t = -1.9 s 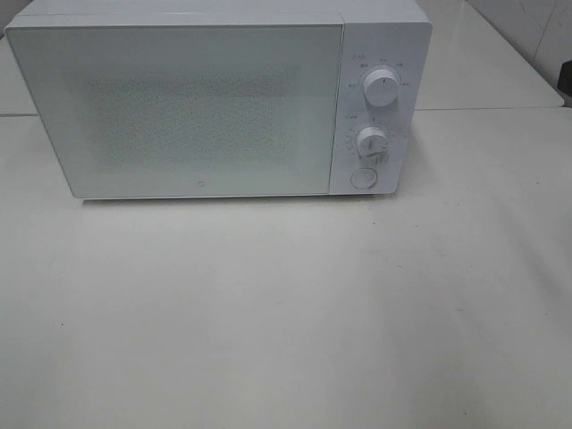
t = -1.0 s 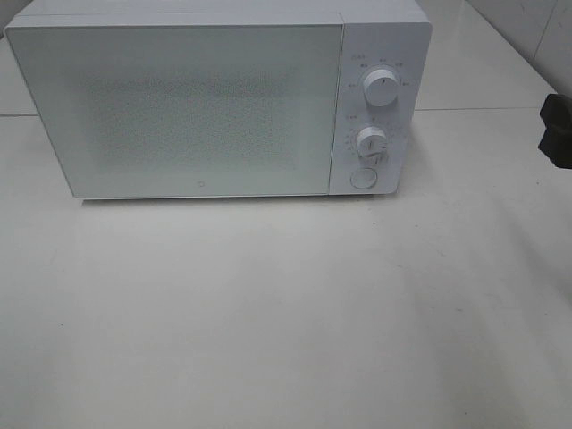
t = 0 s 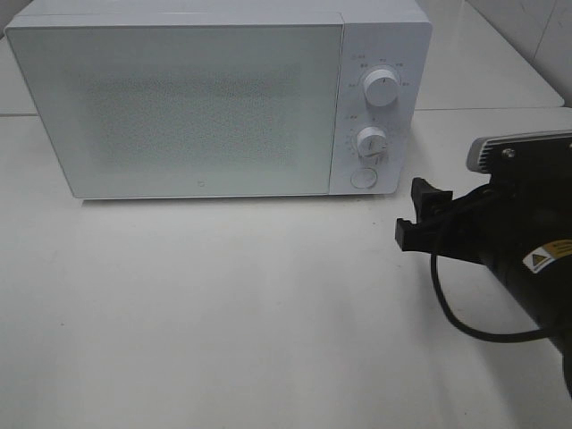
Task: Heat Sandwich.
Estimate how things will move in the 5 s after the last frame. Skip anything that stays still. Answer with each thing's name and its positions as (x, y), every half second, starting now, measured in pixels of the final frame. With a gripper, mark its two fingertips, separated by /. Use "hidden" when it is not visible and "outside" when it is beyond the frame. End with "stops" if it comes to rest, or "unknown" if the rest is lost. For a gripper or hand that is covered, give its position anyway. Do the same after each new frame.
white microwave door: (190, 113) (190, 113) (190, 113) (190, 113) (190, 113) (190, 113) (190, 113) (190, 113) (190, 113) (190, 113) (176, 131)
black robot gripper: (451, 197)/(463, 197) (426, 202)/(437, 202) (417, 203)/(426, 205) (420, 202)/(426, 209) (418, 207)/(418, 214) (407, 212)/(407, 219) (389, 199)/(389, 205) (377, 187)/(377, 192) (372, 183)/(372, 188) (367, 179)/(367, 184) (363, 177)/(363, 181)

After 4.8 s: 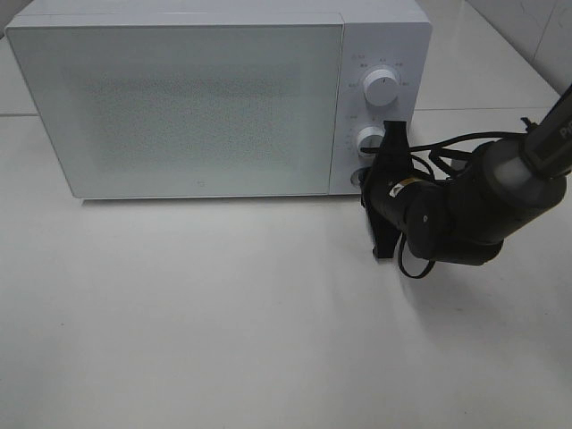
white microwave door: (190, 113) (155, 159) (119, 189) (104, 197) stops
black robot gripper: (364, 177)/(364, 181) (361, 176)/(361, 181) (360, 176)/(360, 181) (361, 174)/(361, 178) (364, 174)/(364, 180) (369, 177)/(368, 184) (373, 179)/(372, 189) (389, 207)/(384, 222) (416, 239)/(405, 273) (421, 225)/(412, 277) (427, 214)/(421, 289)

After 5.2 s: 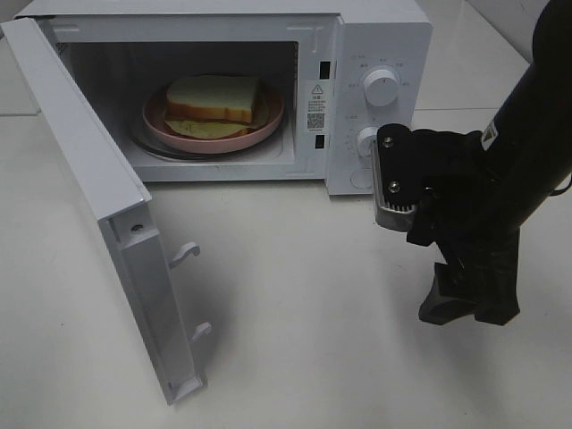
black robot gripper: (429, 210)/(425, 295) (443, 198)/(441, 286) (389, 145)/(384, 231) (316, 112)/(314, 188) (276, 97)/(274, 168) (253, 94)/(251, 162) (230, 92)/(228, 156) (217, 94)/(215, 153) (217, 103)/(216, 154) (226, 123)/(224, 156) (227, 135)/(227, 143)

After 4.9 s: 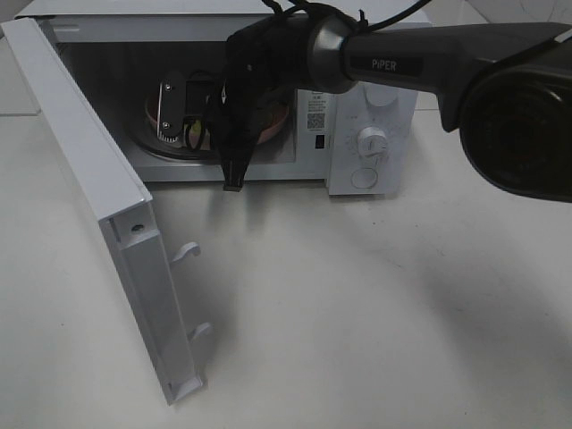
pink plate with sandwich: (217, 114) (219, 116) (220, 123) (218, 132) (214, 134) (210, 131) (215, 141) (245, 151) (279, 163) (315, 180) (363, 206)
black robot gripper: (226, 134)/(226, 142) (228, 136)/(228, 144) (238, 142)/(239, 150) (248, 147)/(249, 155) (254, 148)/(255, 156) (256, 141)/(259, 149) (273, 150)/(275, 158) (309, 161)/(312, 170) (353, 173)/(356, 182) (397, 191)/(399, 201) (450, 221)/(453, 231)

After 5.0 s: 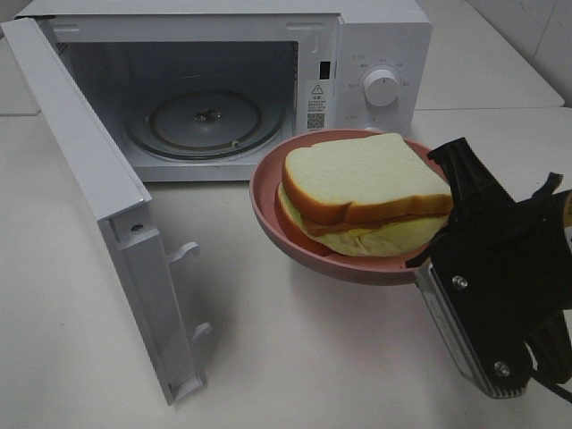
pink plate with sandwich: (363, 206) (420, 206) (490, 204) (549, 199) (570, 193) (570, 214) (570, 240) (570, 261) (570, 281) stops
black robot gripper: (450, 221)/(453, 231) (500, 227)/(502, 237) (554, 230)/(555, 240) (567, 233)/(567, 242) (570, 231)/(570, 240) (570, 238)/(570, 246) (566, 250)/(561, 257) (560, 258)/(555, 265) (542, 273)/(536, 279) (544, 270)/(533, 281) (556, 259)/(523, 288)

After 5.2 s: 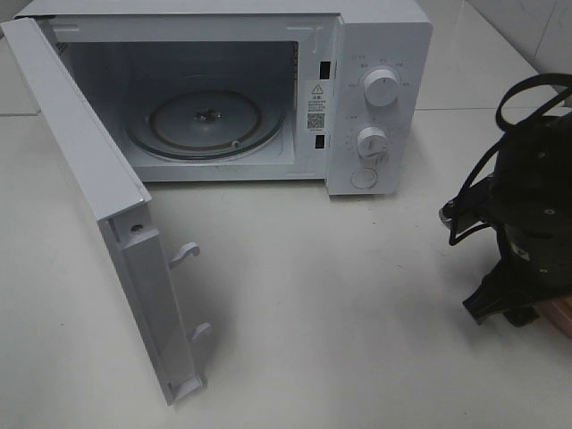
black robot gripper: (561, 255)/(519, 291) (566, 242)/(531, 278) (570, 229)/(543, 265) (570, 232)/(566, 266) outside outside outside outside outside outside outside

